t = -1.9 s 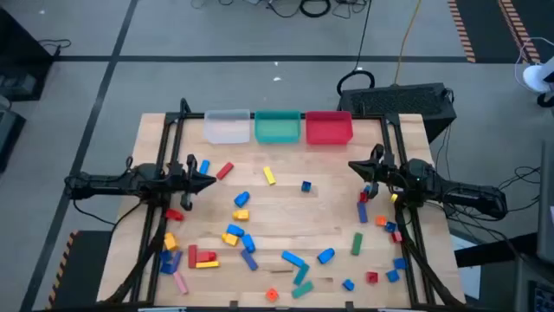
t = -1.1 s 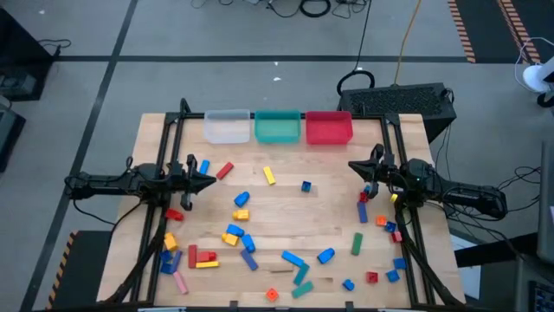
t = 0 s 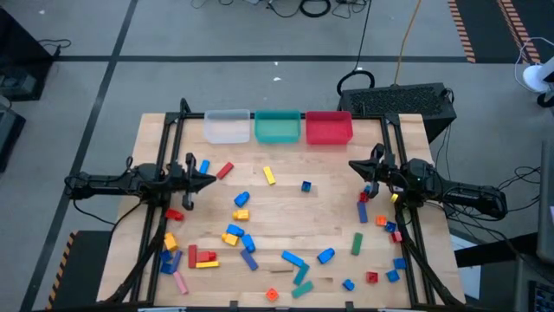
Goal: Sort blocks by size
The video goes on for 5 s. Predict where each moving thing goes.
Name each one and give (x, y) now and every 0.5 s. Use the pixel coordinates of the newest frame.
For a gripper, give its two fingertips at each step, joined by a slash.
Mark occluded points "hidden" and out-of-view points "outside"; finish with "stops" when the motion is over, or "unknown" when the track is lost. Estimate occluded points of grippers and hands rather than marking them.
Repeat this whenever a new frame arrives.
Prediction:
blue rectangular block: (203, 168) (203, 168) (203, 168) (203, 168) (203, 168) (203, 168) (203, 168) (203, 168) (203, 167) (206, 161) (213, 147)
robot's left gripper: (217, 178)/(217, 180) (217, 178)/(217, 179) (209, 151)/(211, 155) (208, 154)/(214, 157) (202, 158)/(209, 162) (202, 159)/(209, 163) (197, 160)/(210, 165) (197, 162)/(209, 168) (203, 165)/(208, 167) (212, 149)/(216, 152) (227, 114)/(230, 119)
robot's right gripper: (348, 163)/(348, 163) (349, 162)/(349, 162) (343, 164)/(344, 162) (335, 160)/(338, 155) (328, 161)/(333, 154) (323, 169)/(329, 163) (322, 179)/(326, 173) stops

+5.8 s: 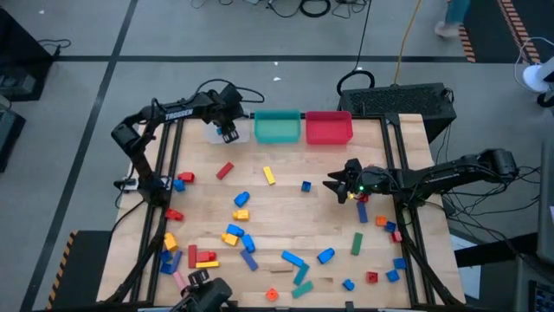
red rectangular block: (225, 171) (225, 171) (225, 171) (225, 171) (225, 171) (227, 169) (230, 165) (230, 141) (226, 122) (228, 123) (233, 129)
robot's left gripper: (227, 121)/(230, 127) (223, 121)/(227, 128) (219, 144)/(224, 150) (221, 160)/(229, 169) (220, 163)/(228, 172) (223, 169)/(228, 174) (229, 163)/(232, 167) (228, 138)/(231, 142) (219, 120)/(222, 123) (220, 120)/(224, 125) (226, 115)/(229, 121)
robot's right gripper: (323, 182)/(327, 175) (323, 182)/(327, 175) (322, 184)/(327, 178) (322, 186)/(326, 179) (322, 187)/(326, 180) (322, 187)/(326, 180) (312, 190)/(316, 182) (293, 194)/(299, 186) (274, 185)/(281, 178) (265, 179)/(273, 173) (269, 180)/(276, 174)

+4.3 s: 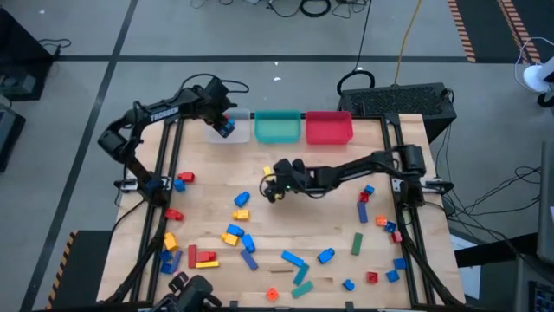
red rectangular block: (225, 119) (232, 129) (234, 129) hidden hidden (234, 129) (234, 129) (234, 129) (234, 129) hidden (234, 129)
yellow rectangular block: (269, 175) (269, 175) (268, 175) (270, 177) (270, 170) (269, 165) (266, 164) (266, 163) (261, 150) (237, 126) (226, 120)
robot's left gripper: (219, 121)/(223, 125) (222, 115)/(226, 121) (237, 122)/(239, 129) (244, 146)/(243, 152) (256, 155)/(256, 161) (261, 156)/(261, 162) (262, 158)/(262, 166) (262, 160)/(262, 162) (258, 145)/(258, 147) (232, 121)/(234, 123) (221, 119)/(223, 120)
robot's right gripper: (266, 180)/(274, 173) (267, 180)/(276, 174) (272, 181)/(275, 177) (269, 181)/(271, 177) (274, 171)/(277, 167) (271, 168)/(274, 164) (268, 167)/(271, 163) (268, 167)/(271, 162) (277, 166)/(287, 156) (315, 158)/(327, 150) (320, 164)/(331, 156)

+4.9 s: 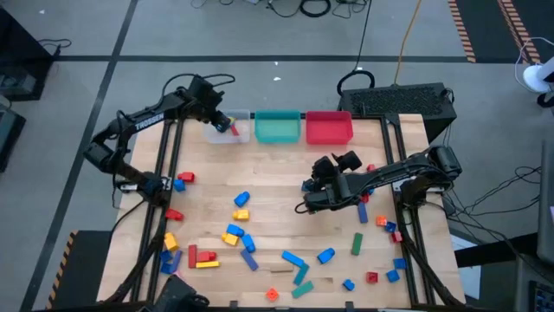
yellow rectangular block: (226, 120) hidden (220, 133) hidden hidden hidden (220, 133) stops
purple rectangular block: (362, 212) (362, 212) (362, 212) (362, 212) (357, 210) (344, 203) (329, 195) (308, 183) (293, 172) stops
robot's left gripper: (222, 118)/(224, 119) (219, 120)/(225, 124) (222, 116)/(228, 122) (240, 128)/(244, 137) (255, 141)/(257, 151) (274, 157)/(274, 168) (283, 164)/(286, 171) (285, 167)/(288, 173) (283, 168)/(287, 174) (285, 165)/(288, 171) (286, 167)/(287, 168)
robot's right gripper: (319, 163)/(331, 155) (323, 176)/(333, 166) (351, 194)/(361, 184) (355, 211)/(366, 206) (357, 215)/(365, 212) (346, 209)/(349, 207) (328, 197)/(331, 193) (305, 182)/(307, 178) (292, 171)/(294, 167) stops

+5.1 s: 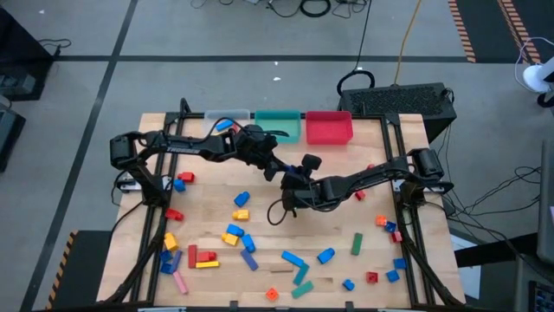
purple rectangular block: (292, 171) (291, 170) (287, 157) (270, 137) (250, 125) (233, 125) (228, 133) (226, 140) (226, 140) hidden hidden
robot's left gripper: (286, 166)/(287, 169) (286, 167)/(287, 168) (284, 154)/(285, 155) (268, 135)/(270, 136) (242, 117)/(244, 118) (231, 116)/(233, 118) (227, 116)/(232, 119) (229, 109)/(234, 114) (241, 122)/(245, 129) (250, 137)/(253, 144) (256, 148)/(258, 156)
robot's right gripper: (289, 171)/(292, 166) (287, 170)/(290, 166) (299, 168)/(307, 158) (323, 185)/(332, 175) (325, 196)/(335, 189) (319, 213)/(327, 204) (322, 221)/(330, 213) (343, 228)/(353, 223) (354, 238)/(366, 237) (350, 246)/(363, 245) (353, 243)/(360, 241)

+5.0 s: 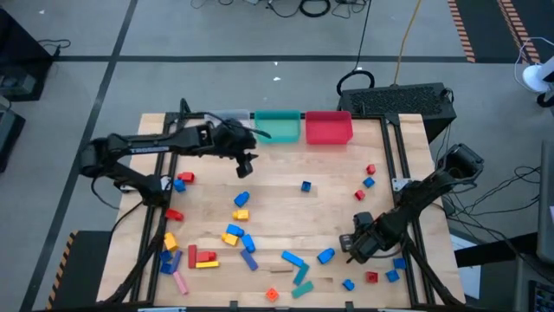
green rectangular block: (357, 244) (338, 223) (319, 204) (307, 191) (300, 182) (293, 174) (293, 172) (293, 170) (286, 156) (260, 133) (244, 127)
robot's left gripper: (256, 148)/(258, 156) (278, 167)/(280, 174) (287, 175)/(288, 181) (289, 172)/(292, 179) (289, 169)/(293, 176) (290, 166)/(294, 172) (295, 171)/(298, 175) (296, 172)/(297, 173) (288, 153)/(289, 155) (258, 129)/(260, 130) (235, 119)/(237, 121)
robot's right gripper: (353, 243)/(360, 241) (339, 225)/(343, 222) (319, 205)/(322, 200) (301, 191)/(303, 186) (295, 179)/(297, 174) (293, 178)/(295, 173) (294, 174)/(296, 170) (294, 174)/(296, 169) (303, 176)/(310, 166) (314, 178)/(323, 170) (306, 189)/(315, 180)

